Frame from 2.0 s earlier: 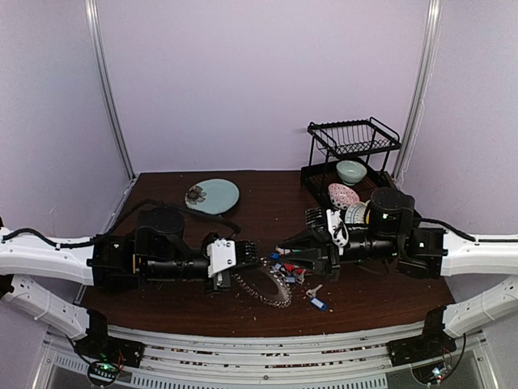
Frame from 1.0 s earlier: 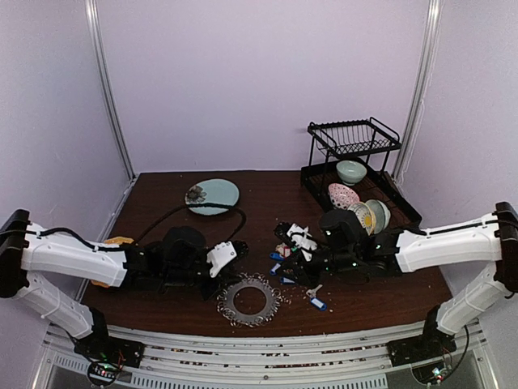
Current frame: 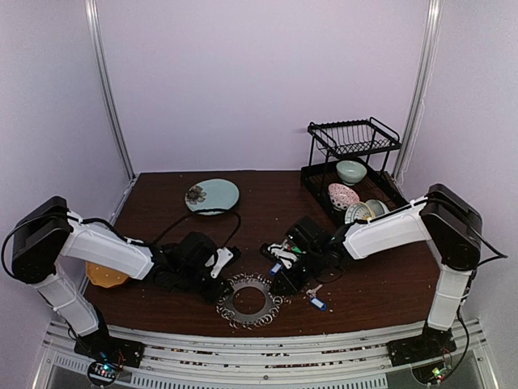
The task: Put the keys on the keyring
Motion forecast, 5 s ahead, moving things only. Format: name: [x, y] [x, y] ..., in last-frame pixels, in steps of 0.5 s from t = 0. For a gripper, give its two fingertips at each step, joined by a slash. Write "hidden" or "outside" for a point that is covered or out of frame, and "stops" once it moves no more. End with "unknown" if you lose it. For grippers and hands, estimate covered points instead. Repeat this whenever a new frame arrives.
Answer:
left gripper: [232, 289]/[220, 299] [233, 290]/[221, 299] [233, 290]/[221, 299] [233, 290]/[221, 299] [233, 290]/[221, 299] [232, 290]/[219, 300] [230, 292]/[218, 301] [230, 293]/[218, 301] [230, 293]/[218, 301] [230, 293]/[218, 301] [228, 279]/[225, 285]
right gripper: [270, 290]/[276, 294] [274, 294]/[279, 297] [282, 300]/[285, 303] [275, 304]/[278, 308] [272, 304]/[276, 308] [270, 306]/[273, 310] [266, 306]/[270, 310] [265, 309]/[269, 313] [263, 314]/[267, 318] [263, 316]/[267, 320] [266, 292]/[268, 296]

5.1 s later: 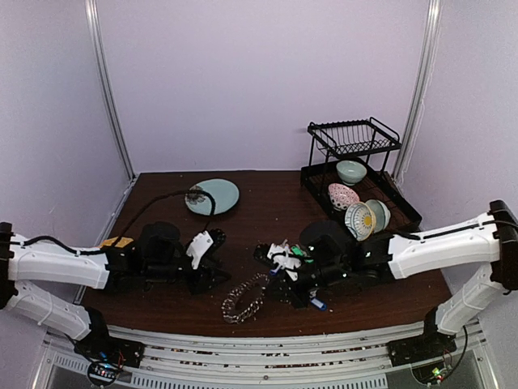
metal disc with keyrings: [246, 297] [240, 261] [270, 275] [268, 275] [267, 275] [260, 275] [253, 276] [254, 276] [256, 276] [259, 285] [251, 272]
left gripper: [227, 273]/[228, 278] [246, 238]/[249, 255] [245, 242]/[248, 255] [250, 245]/[252, 253] [254, 247]/[254, 251] [252, 248]/[252, 254] [250, 248]/[251, 257] [254, 249]/[254, 255] [251, 250]/[251, 253] [253, 257]/[253, 259] [260, 253]/[260, 255]
right gripper: [267, 282]/[269, 286] [257, 242]/[257, 246] [259, 243]/[259, 247] [259, 244]/[259, 248] [259, 245]/[259, 249] [258, 246]/[258, 250] [256, 248]/[256, 252] [257, 248]/[257, 252] [263, 240]/[265, 259] [273, 244]/[274, 262] [270, 242]/[272, 258]

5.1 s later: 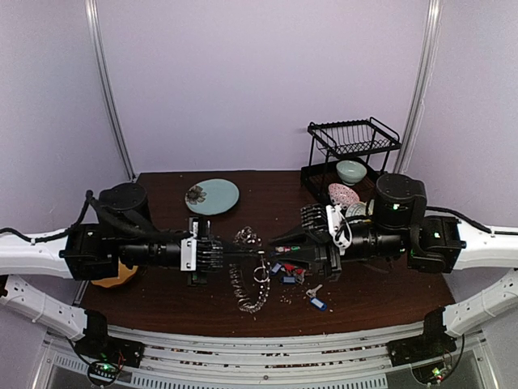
metal disc with keyrings: [249, 270] [255, 277] [264, 281] [268, 280] [262, 282] [262, 276] [261, 271] [259, 274] [264, 274] [276, 284] [273, 275]
left gripper: [261, 252]/[261, 254] [259, 256]/[259, 258] [259, 252]/[259, 255] [259, 242]/[259, 257] [257, 245]/[257, 256] [261, 241]/[261, 249] [263, 240]/[263, 244] [262, 243]/[262, 246] stops
right gripper: [269, 241]/[271, 257] [264, 240]/[268, 259] [264, 246]/[266, 256] [264, 249]/[264, 254] [266, 250]/[266, 255] [268, 244]/[268, 250] [268, 240]/[268, 247] [265, 244]/[265, 249] [270, 246]/[270, 250] [276, 254]/[276, 259] [272, 251]/[272, 255]

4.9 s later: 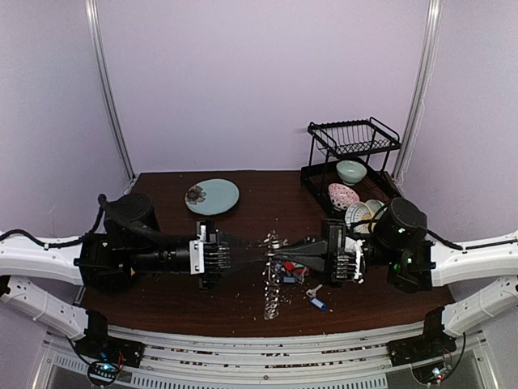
metal disc with keyrings: [272, 276] [275, 273] [279, 271] [279, 269] [273, 269] [270, 273] [268, 266] [267, 271] stops
left gripper: [264, 245]/[264, 259] [267, 240]/[268, 253] [271, 236]/[272, 247] [273, 234]/[274, 243] [274, 237]/[274, 242] [270, 231]/[271, 242] [268, 235]/[269, 242] [267, 243]/[267, 247] [266, 239]/[266, 243] stops
right gripper: [272, 252]/[272, 256] [274, 246]/[274, 250] [276, 240]/[276, 244] [276, 237]/[277, 241] [274, 238]/[274, 242] [272, 238]/[272, 242] [271, 238]/[271, 242] [275, 226]/[274, 241] [271, 217]/[271, 237] [268, 233]/[270, 246] [265, 238]/[266, 242]

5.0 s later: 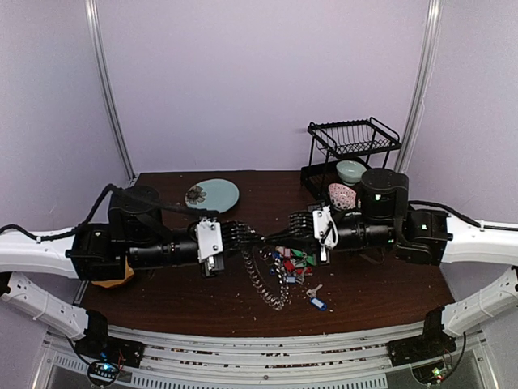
metal disc with keyrings: [265, 271] [245, 280] [248, 276] [251, 270] [263, 240] [259, 237] [266, 245] [261, 252] [256, 253] [257, 252] [262, 257]
left gripper: [264, 238]/[264, 241] [255, 232]/[257, 241] [255, 224]/[258, 235] [263, 218]/[265, 228] [257, 214]/[255, 246] [258, 219]/[259, 247] [256, 219]/[259, 241] [257, 211]/[259, 230] [263, 202]/[264, 214] [268, 200]/[269, 206] [265, 211]/[265, 216]
right gripper: [265, 238]/[265, 241] [262, 237]/[263, 241] [268, 230]/[269, 234] [272, 226]/[272, 231] [269, 219]/[270, 222] [269, 212]/[270, 215] [272, 210]/[273, 214] [268, 206]/[268, 210] [268, 204]/[269, 208] [271, 207]/[272, 211] [271, 211]/[271, 217]

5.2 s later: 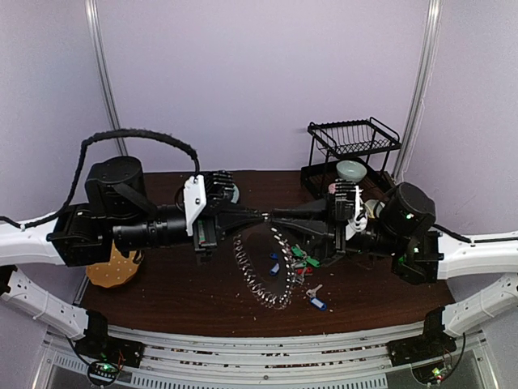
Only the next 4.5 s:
metal disc with keyrings: [264, 259] [254, 249] [260, 256] [262, 265] [259, 265] [256, 266] [252, 269] [246, 267] [245, 264] [252, 266]
left gripper: [264, 215]/[264, 220] [259, 223]/[259, 227] [261, 227]/[261, 231] [261, 230]/[261, 234] [261, 231]/[261, 235] [259, 229]/[261, 236] [253, 223]/[260, 241] [251, 225]/[254, 240] [255, 219]/[255, 227] [256, 227]/[256, 231]
right gripper: [270, 213]/[270, 220] [267, 203]/[266, 217] [266, 231]/[268, 238] [264, 231]/[265, 237] [265, 227]/[268, 235] [261, 232]/[262, 236] [262, 231]/[263, 235] [261, 226]/[261, 230] [261, 224]/[261, 229] [259, 227]/[260, 234]

